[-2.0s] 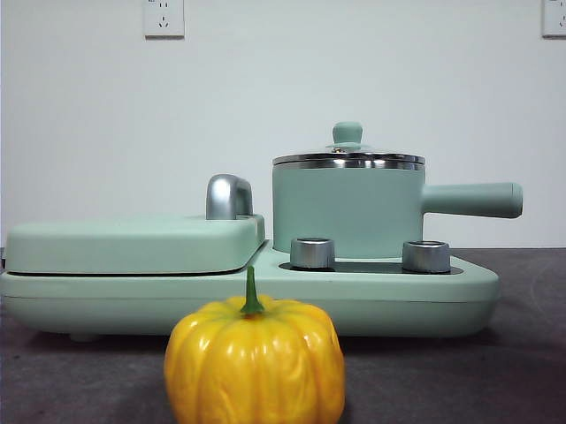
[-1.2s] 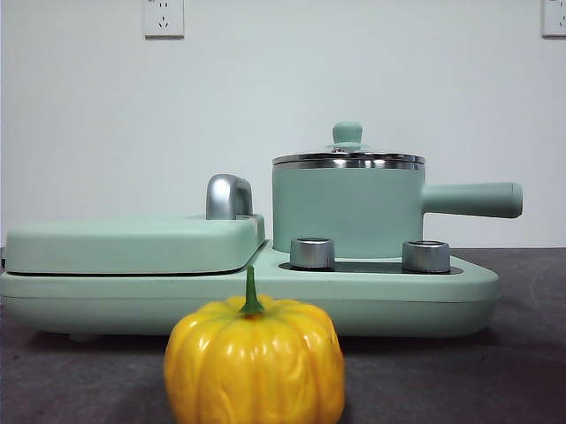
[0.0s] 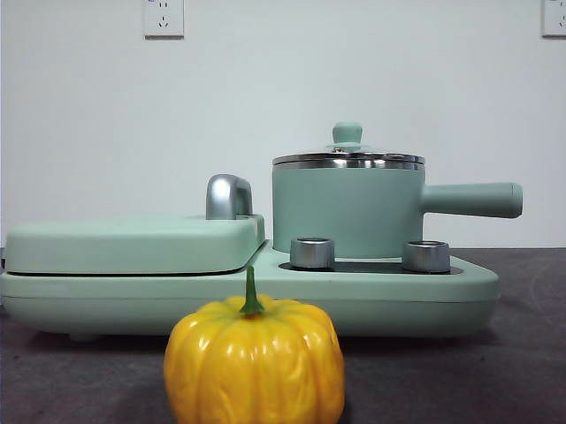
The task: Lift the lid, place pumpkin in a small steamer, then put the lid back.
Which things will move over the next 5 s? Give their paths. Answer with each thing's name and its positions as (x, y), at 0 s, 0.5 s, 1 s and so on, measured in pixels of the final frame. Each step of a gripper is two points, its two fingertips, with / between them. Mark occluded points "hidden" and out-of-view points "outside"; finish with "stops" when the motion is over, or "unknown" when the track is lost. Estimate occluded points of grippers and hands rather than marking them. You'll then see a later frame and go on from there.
left gripper: outside outside outside (71, 18)/(78, 13) (93, 35)/(103, 30) (145, 31)/(166, 19) (253, 61)/(281, 46) (322, 95)/(351, 83) (339, 124)/(369, 116) (340, 141)/(369, 134) (345, 142)/(367, 137)
right gripper: outside outside outside (486, 13)/(491, 17) (470, 38)/(477, 43) (465, 39)/(485, 41) (459, 35)/(484, 39) (452, 29)/(484, 35) stops

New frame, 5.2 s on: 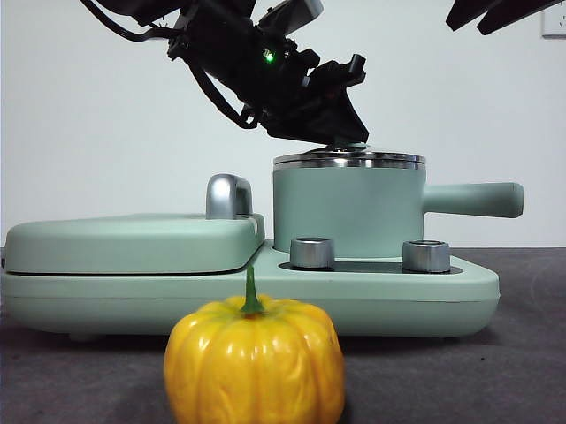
glass lid with green knob: (348, 150) (324, 112) (239, 48) (122, 29) (32, 52) (7, 34) (2, 37) stops
yellow toy pumpkin: (254, 364) (254, 364) (254, 364) (254, 364) (254, 364) (254, 364) (254, 364) (254, 364) (254, 365) (280, 331) (391, 150)
left gripper: (347, 142)/(366, 138) (322, 96)/(341, 91) (287, 47)/(306, 41) outside outside outside outside outside outside outside outside
right gripper: (450, 26)/(482, 32) (450, 26)/(482, 32) (442, 22)/(472, 31) (412, 14)/(434, 28) (371, 18)/(378, 24) (294, 93)/(314, 129) (261, 211)/(282, 226) (237, 312)/(257, 311) (226, 364)/(251, 350) (251, 358)/(285, 334) (354, 137)/(425, 134)

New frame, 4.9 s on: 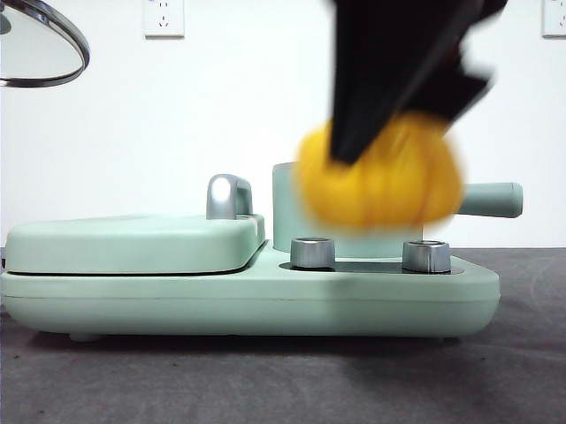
glass lid with green knob: (0, 38) (0, 35) (12, 43) (21, 35) (21, 34) (21, 34) (21, 34) (37, 35) (112, 44) (204, 75) (279, 101)
yellow toy pumpkin: (378, 171) (438, 68) (355, 106) (331, 187) (333, 221) hidden hidden hidden hidden hidden hidden
left gripper: outside outside outside outside outside outside outside outside (104, 18)/(127, 10) (204, 53)/(225, 45) (277, 83)/(298, 76)
right gripper: (343, 160)/(409, 155) (392, 53)/(484, 55) (321, 97)/(385, 100) (299, 179)/(357, 181) (298, 215)/(357, 216) (297, 170)/(350, 171) (312, 56)/(365, 71) (351, 63)/(404, 76) (426, 84)/(478, 88) (501, 48)/(547, 47) outside

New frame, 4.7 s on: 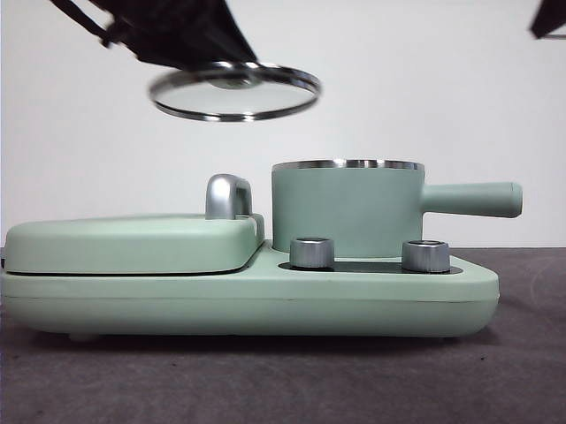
glass lid with green knob: (234, 89) (306, 108) (330, 126) (349, 139) (356, 141) (353, 141) (341, 145) (341, 148) (346, 149) (350, 146) (350, 146)
left gripper: (235, 69)/(256, 62) (303, 92)/(323, 85) (327, 112)/(347, 106) (346, 126)/(366, 121) (352, 128)/(372, 122) (350, 126)/(369, 121) (339, 132)/(358, 126) (339, 136)/(358, 131) (343, 138)/(363, 133) (347, 135)/(366, 130) (348, 134)/(367, 129)

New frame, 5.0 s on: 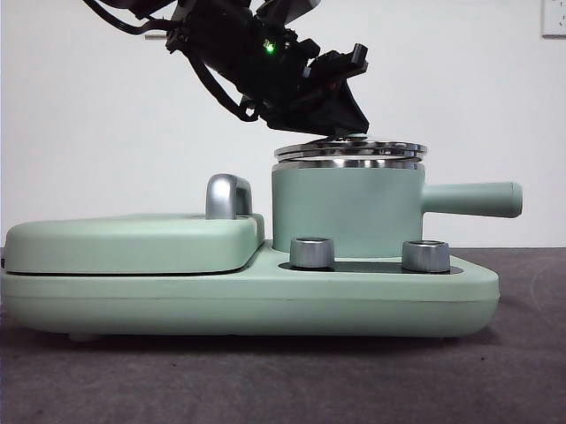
left gripper: (348, 134)/(367, 129) (348, 139)/(367, 134) (344, 144)/(368, 138) (313, 125)/(348, 117) (240, 102)/(276, 87) (115, 114)/(157, 95) (34, 85)/(65, 71) (4, 62)/(21, 55) outside outside outside
right gripper: outside outside outside outside (495, 45)/(550, 51) (447, 75)/(499, 82) (421, 86)/(457, 94) (419, 80)/(435, 86) (419, 74)/(427, 79) stops

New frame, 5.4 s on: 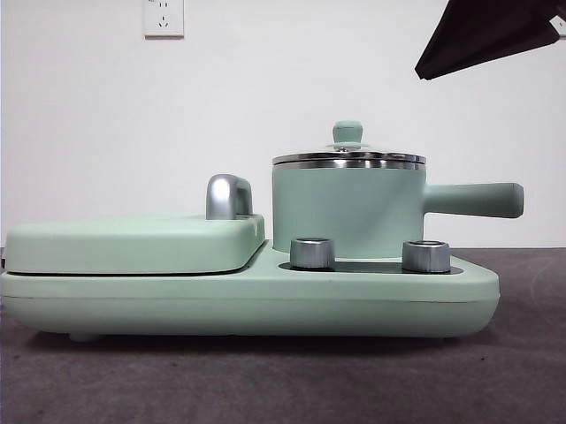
right gripper: (418, 72)/(426, 78) (436, 63)/(444, 69) outside outside outside outside outside outside outside outside outside

